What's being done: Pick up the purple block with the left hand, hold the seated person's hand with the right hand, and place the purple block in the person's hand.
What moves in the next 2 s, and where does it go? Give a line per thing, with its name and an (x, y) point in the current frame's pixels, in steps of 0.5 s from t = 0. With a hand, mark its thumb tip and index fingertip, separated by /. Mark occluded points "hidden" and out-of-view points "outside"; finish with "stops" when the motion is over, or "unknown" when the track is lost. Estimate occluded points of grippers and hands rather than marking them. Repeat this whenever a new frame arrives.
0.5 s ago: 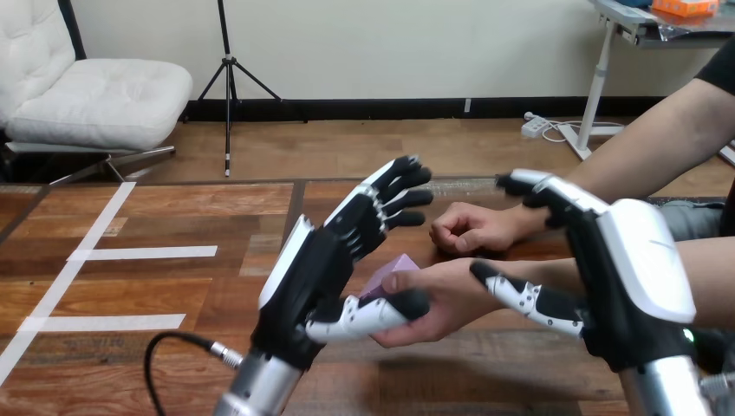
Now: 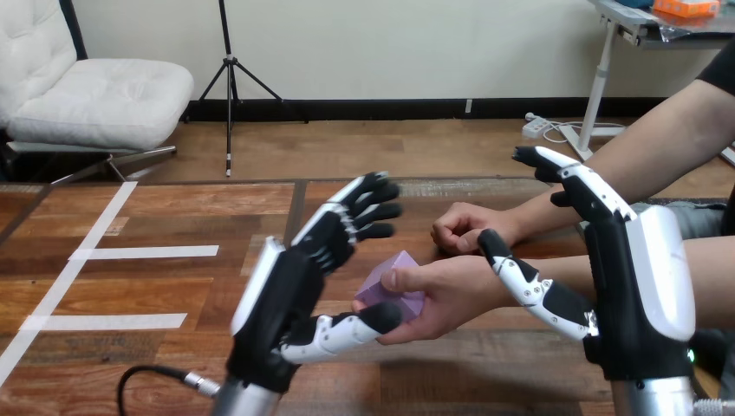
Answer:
left robot hand: (399, 313)/(385, 175) (348, 313)/(328, 193) (336, 307)/(315, 196) (323, 301)/(302, 198) (311, 295)/(289, 201)
right robot hand: (485, 232)/(513, 153) (486, 252)/(509, 183) (484, 255)/(505, 187) (483, 259)/(502, 192) (481, 262)/(498, 197)

